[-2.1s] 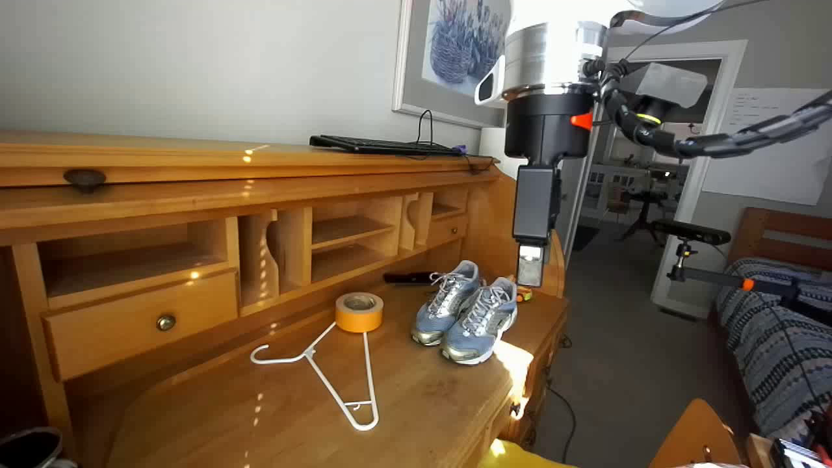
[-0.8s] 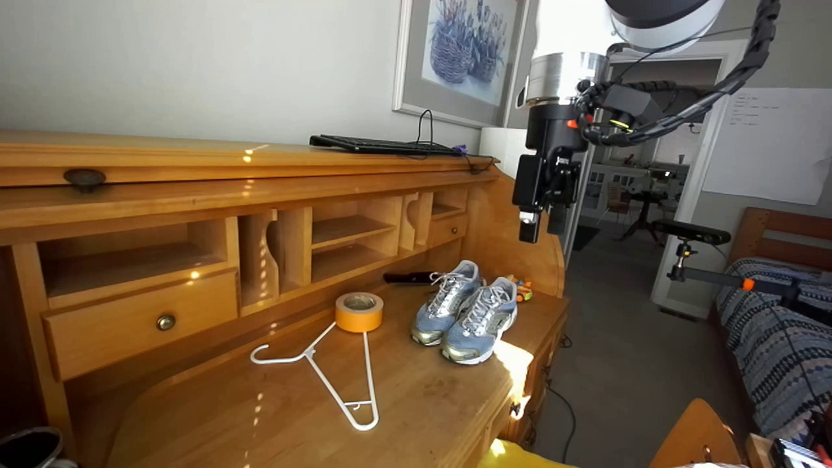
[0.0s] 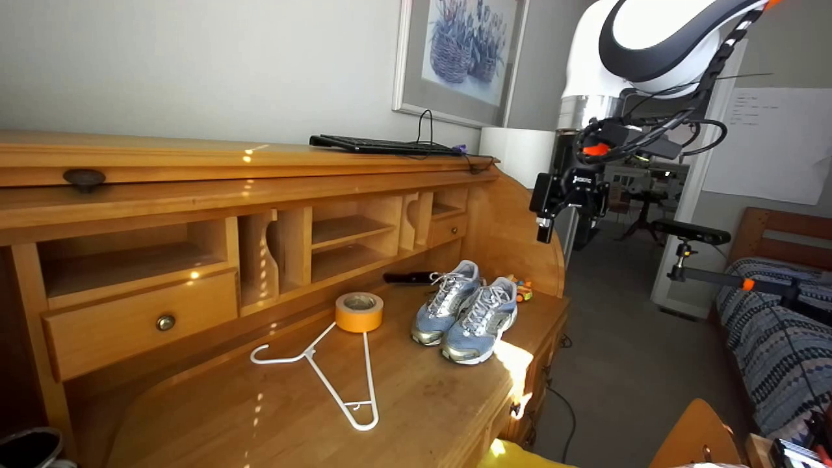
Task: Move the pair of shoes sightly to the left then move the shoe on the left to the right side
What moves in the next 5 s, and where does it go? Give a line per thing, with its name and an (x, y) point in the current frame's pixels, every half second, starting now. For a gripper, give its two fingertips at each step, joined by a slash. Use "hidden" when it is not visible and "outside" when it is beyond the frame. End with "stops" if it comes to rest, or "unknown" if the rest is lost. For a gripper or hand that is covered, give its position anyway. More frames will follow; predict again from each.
blue and silver sneaker: (481, 322) (481, 322) (481, 322) (481, 322) (481, 322) (481, 322) (481, 323) (480, 325) (477, 331) (477, 339) (476, 340)
gripper: (580, 242)/(546, 244) (583, 242)/(547, 241) (585, 243)/(549, 242) (581, 249)/(543, 246) (566, 267)/(528, 263) (550, 287)/(513, 281) (537, 300)/(501, 292) (525, 314)/(501, 309) (504, 313)/(500, 313) (489, 314)/(486, 314) (483, 310)/(480, 311)

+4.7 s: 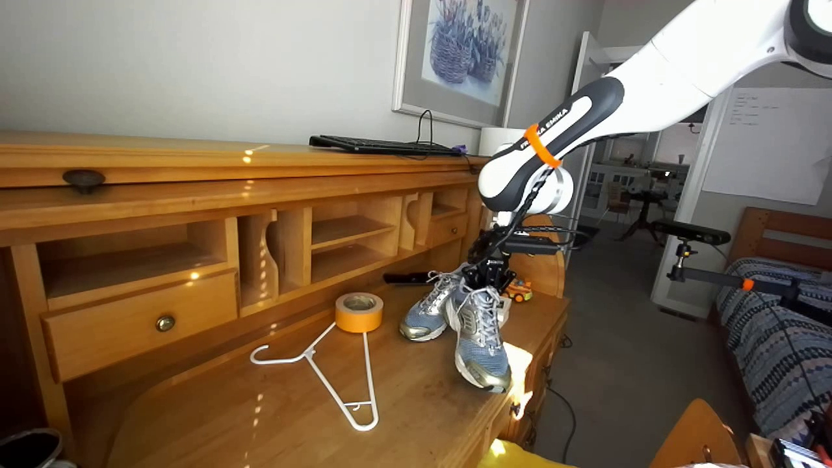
blue and silver sneaker: (477, 339) (475, 341) (468, 344) (451, 351) (439, 364) stops
gripper: (485, 311)/(482, 311) (479, 310)/(476, 311) (466, 315)/(464, 316) (447, 316)/(444, 318) (433, 327)/(430, 329) (435, 318)/(420, 327) (460, 287)/(429, 297) (489, 280)/(453, 282) (503, 277)/(467, 271) (510, 281)/(476, 271) (508, 287)/(475, 277)

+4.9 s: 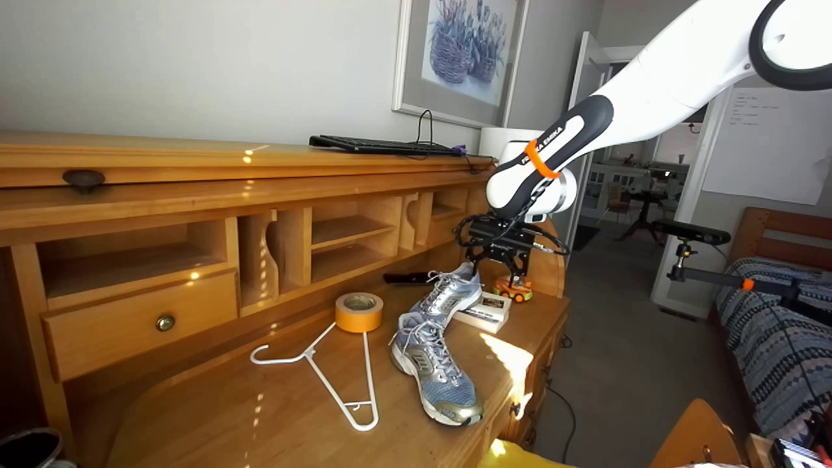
blue and silver sneaker: (434, 368) (434, 368) (434, 368) (439, 376) (442, 383) stops
blue and silver sneaker: (443, 300) (446, 302) (448, 304) (450, 304) (454, 297) (460, 294) (471, 306) (482, 321) (491, 335) (482, 340) (473, 344)
gripper: (510, 287)/(476, 276) (502, 289)/(470, 279) (491, 297)/(471, 291) (482, 293)/(477, 292) (482, 281)/(478, 280) (480, 270)/(476, 269) (481, 287)/(478, 287) (486, 299)/(483, 300) (477, 306)/(475, 307) (468, 311)/(466, 312) (459, 314)/(456, 315)

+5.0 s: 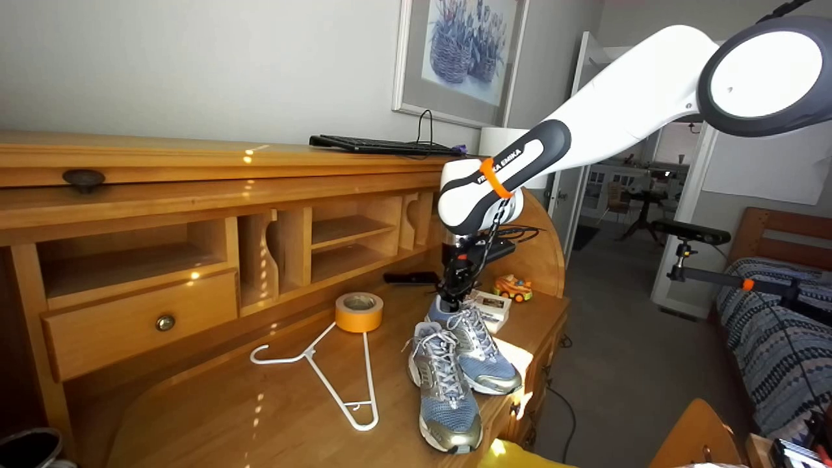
gripper: (459, 314)/(456, 315) (460, 298)/(441, 305) (464, 290)/(448, 292) (465, 299)/(465, 299) (475, 311)/(475, 311) (481, 324)/(480, 324) (489, 319)/(489, 319) (499, 304)/(499, 304) (486, 290)/(476, 286) (477, 285)/(444, 276) (466, 293)/(426, 285)

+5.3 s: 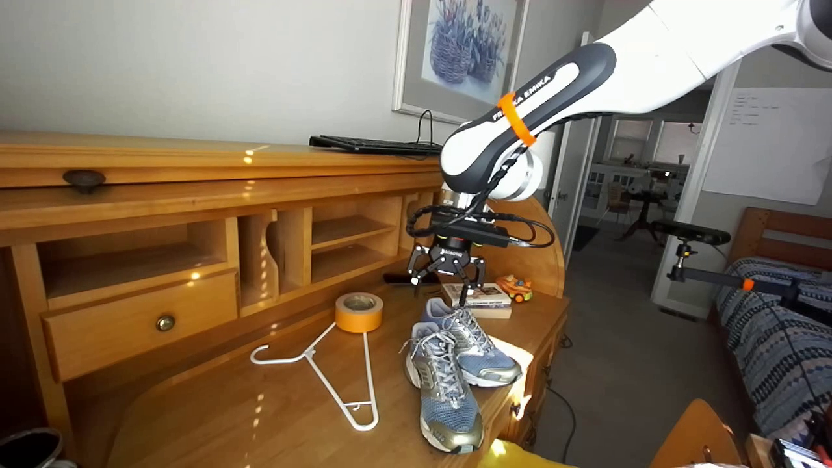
blue and silver sneaker: (442, 386) (442, 386) (442, 386) (442, 386) (443, 387) (443, 387) (439, 383) (438, 364) (453, 328) (486, 299) (520, 286)
gripper: (461, 305)/(419, 298) (452, 326)/(410, 322) (440, 332)/(399, 326) (430, 336)/(388, 329) (430, 352)/(389, 347) (429, 361)/(408, 360) (418, 353)/(413, 353) (416, 337)/(411, 337) (423, 301)/(418, 301) (456, 278)/(452, 279) (489, 269)/(486, 270)

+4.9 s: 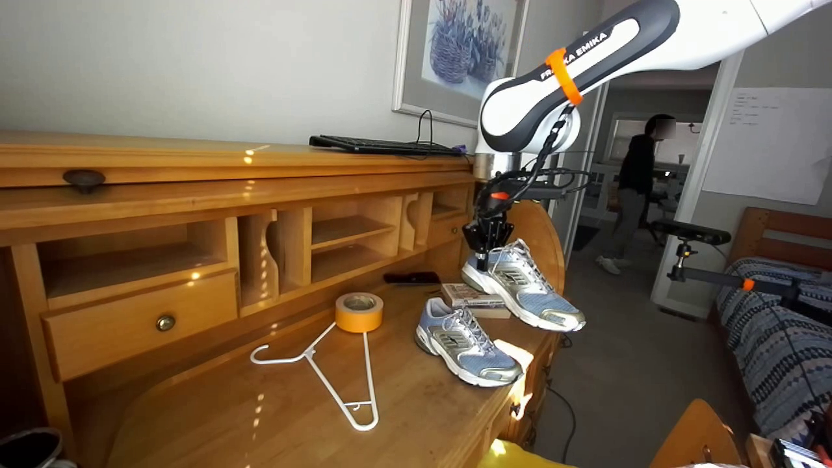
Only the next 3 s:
blue and silver sneaker: (520, 286) (522, 286) (510, 298) (499, 312) (492, 323) stops
gripper: (487, 270)/(484, 271) (494, 267)/(491, 268) (486, 280)/(483, 281) (472, 290)/(470, 291) (467, 298)/(465, 299) (461, 287)/(444, 290) (475, 277)/(444, 276)

